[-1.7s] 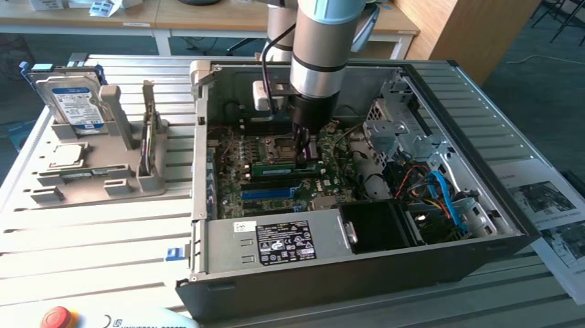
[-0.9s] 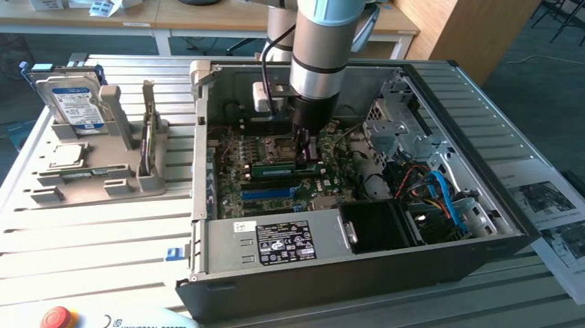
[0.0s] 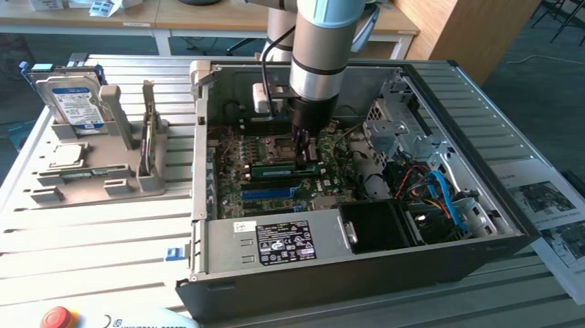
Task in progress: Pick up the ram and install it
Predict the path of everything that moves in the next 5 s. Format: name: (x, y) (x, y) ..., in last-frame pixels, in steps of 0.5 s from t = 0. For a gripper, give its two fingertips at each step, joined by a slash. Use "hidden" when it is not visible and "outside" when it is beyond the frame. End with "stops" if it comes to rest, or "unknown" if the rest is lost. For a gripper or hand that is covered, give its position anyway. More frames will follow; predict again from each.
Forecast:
gripper: (298, 169)/(298, 170) (298, 169)/(298, 170) (298, 169)/(298, 170) (297, 166)/(299, 172) (297, 166)/(299, 172) (297, 166)/(299, 172) (298, 163)/(299, 169) (299, 159)/(300, 165) (300, 156)/(301, 162) (300, 153)/(302, 159) (301, 149)/(303, 155)

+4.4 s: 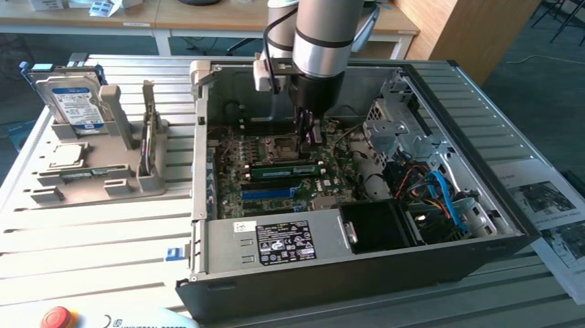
gripper: (300, 153)/(302, 159) (301, 150)/(302, 156) (301, 147)/(303, 153) (302, 144)/(304, 150) (303, 140)/(305, 146) (304, 135)/(306, 141) (305, 130)/(307, 136) (306, 127)/(307, 133) (306, 123)/(308, 129) stops

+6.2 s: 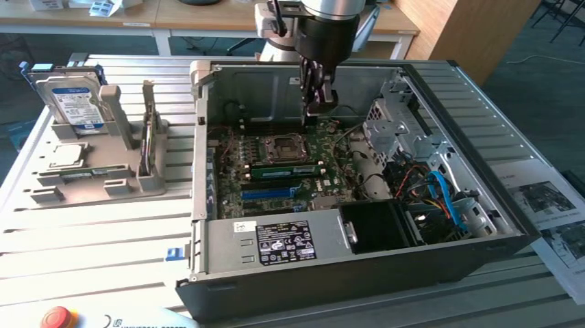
gripper: (307, 124)/(308, 125) (308, 124)/(308, 124) (308, 124)/(308, 124) (308, 124)/(308, 124) (310, 124)/(310, 124) (317, 124)/(317, 124) (326, 124)/(326, 124) (332, 124)/(332, 124) stops

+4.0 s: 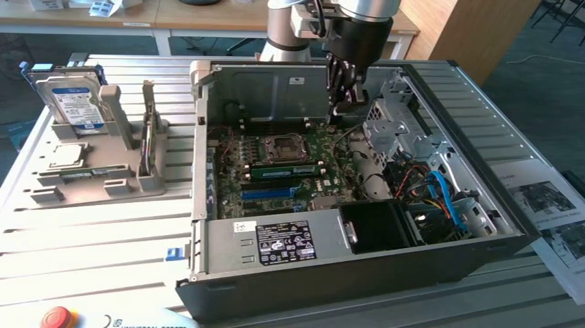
gripper: (333, 124)/(333, 124) (333, 124)/(333, 124) (333, 124)/(333, 124) (332, 128)/(332, 128) (331, 132)/(331, 132) (330, 135)/(330, 135) (329, 138)/(329, 138) (328, 142)/(328, 142) (327, 145)/(327, 145) (326, 148)/(326, 148) (325, 151)/(325, 151)

